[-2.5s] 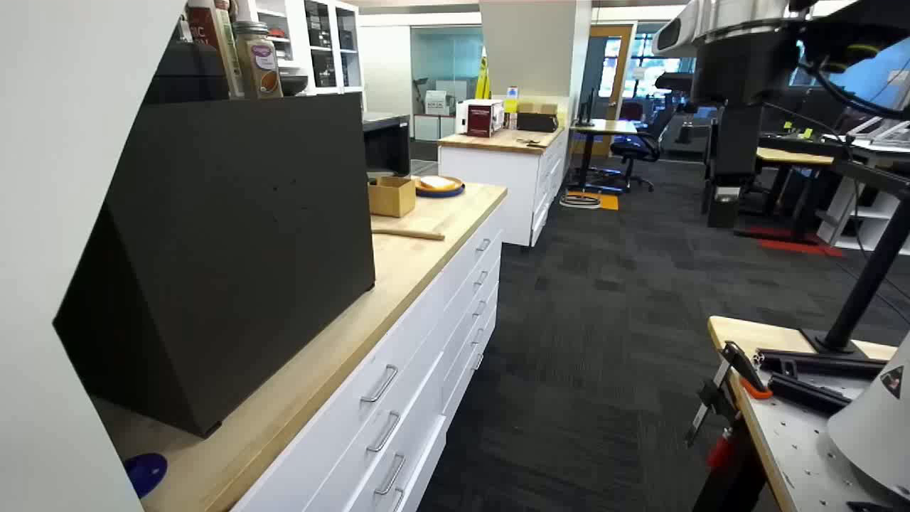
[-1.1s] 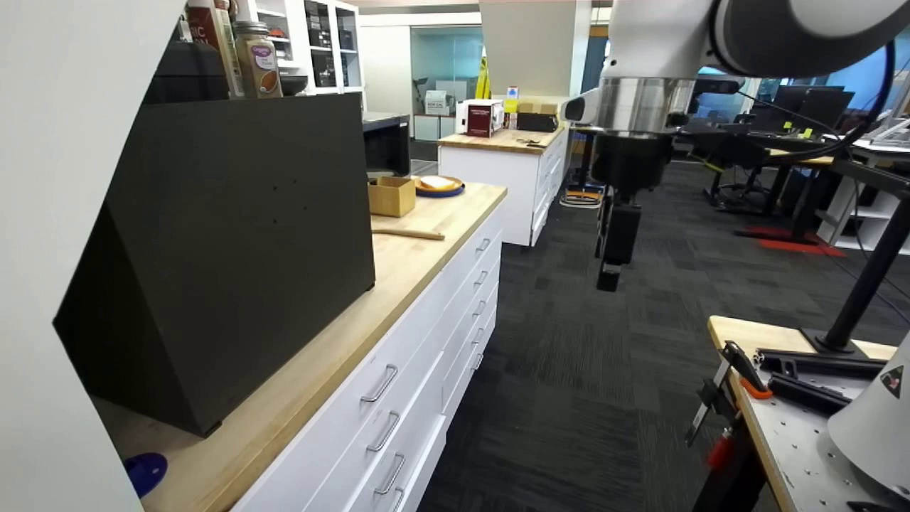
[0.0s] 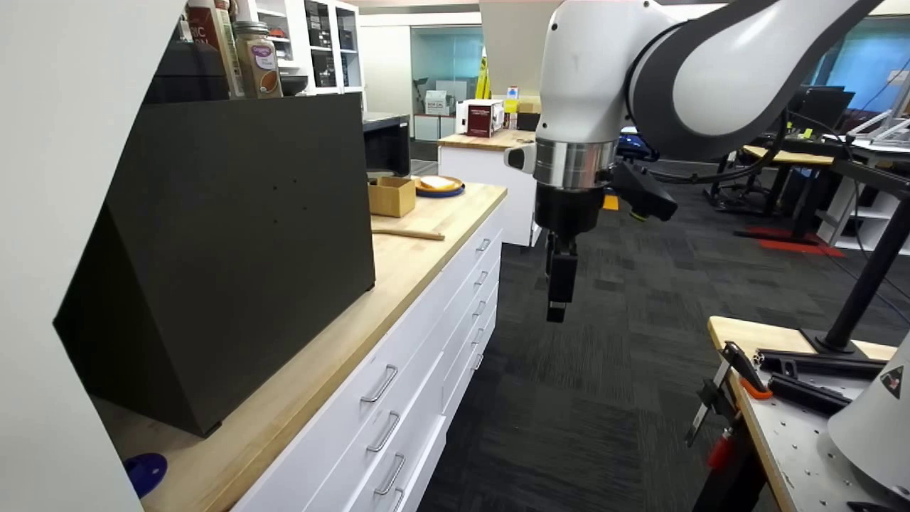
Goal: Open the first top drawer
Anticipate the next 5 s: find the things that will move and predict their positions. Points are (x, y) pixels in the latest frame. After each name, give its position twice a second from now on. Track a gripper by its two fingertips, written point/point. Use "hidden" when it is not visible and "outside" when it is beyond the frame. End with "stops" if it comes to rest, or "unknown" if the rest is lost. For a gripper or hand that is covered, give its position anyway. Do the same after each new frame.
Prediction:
gripper: (551, 283)/(552, 317) (505, 305)/(508, 340) (464, 316)/(471, 350) (459, 317)/(466, 350) (449, 330)/(463, 364) (431, 346)/(450, 379) (426, 349)/(446, 382) (417, 364)/(440, 397) (400, 371)/(428, 402) (399, 364)/(429, 392) (394, 373)/(426, 400)

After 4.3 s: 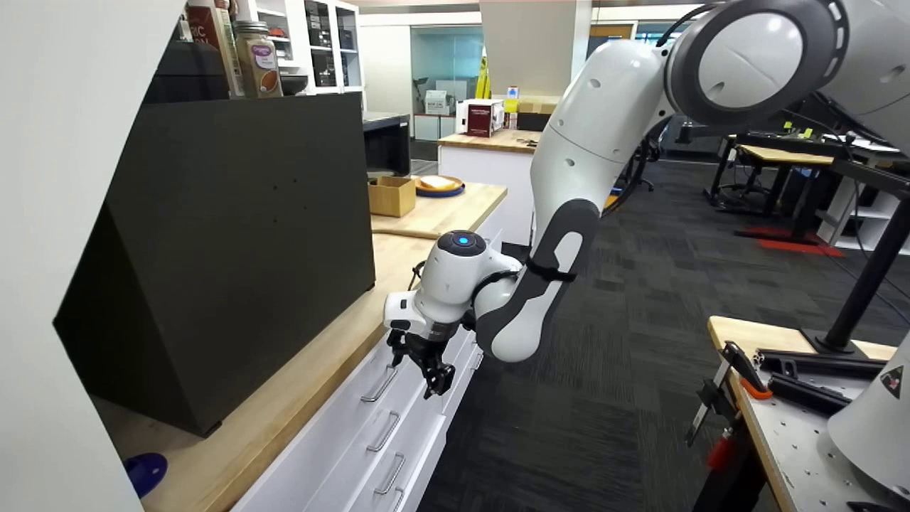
gripper: (397, 365)/(426, 394) (398, 368)/(429, 395) (383, 385)/(418, 411) (374, 384)/(410, 409) (373, 383)/(408, 407) (375, 381)/(409, 405) (376, 380)/(410, 404) (387, 380)/(419, 403) (387, 380)/(415, 402) (386, 380)/(399, 391) (388, 381)/(392, 384)

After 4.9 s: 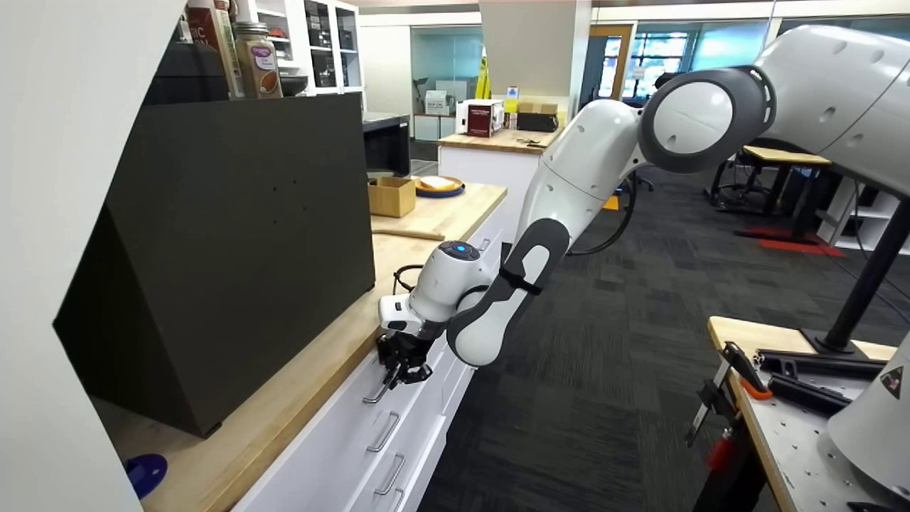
white drawer with metal handle: (357, 401) (357, 401) (358, 402) (361, 405) (364, 408) (379, 415) stops
gripper: (388, 381)/(392, 384) (388, 381)/(392, 384) (390, 382)/(394, 385) (397, 384)/(401, 387) (400, 385)/(404, 388) (434, 394)/(438, 397) (445, 389)/(456, 396) (428, 357)/(457, 377) (422, 322)/(456, 348) (429, 319)/(448, 347) (432, 309)/(436, 339)

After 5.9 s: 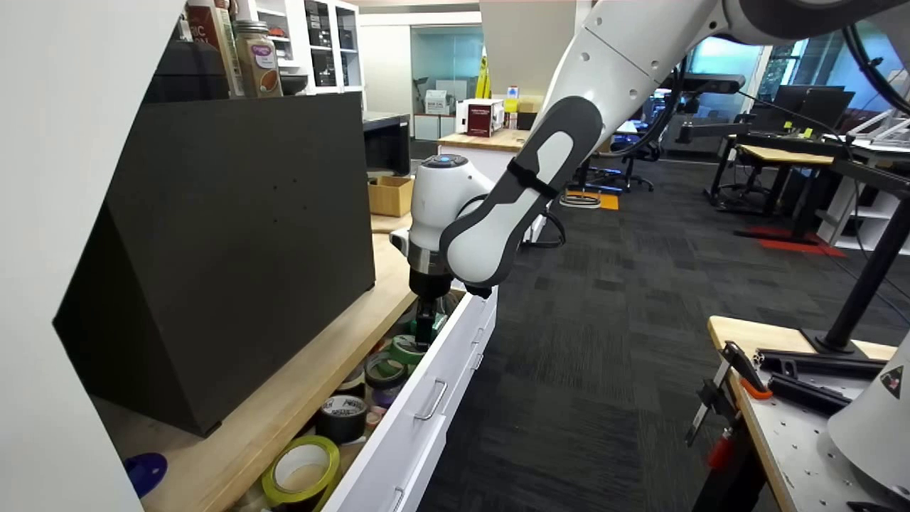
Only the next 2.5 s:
gripper: (426, 317)/(422, 348) (418, 319)/(413, 349) (418, 321)/(412, 351) (426, 332)/(420, 361) (429, 336)/(423, 363) (444, 343)/(439, 371)

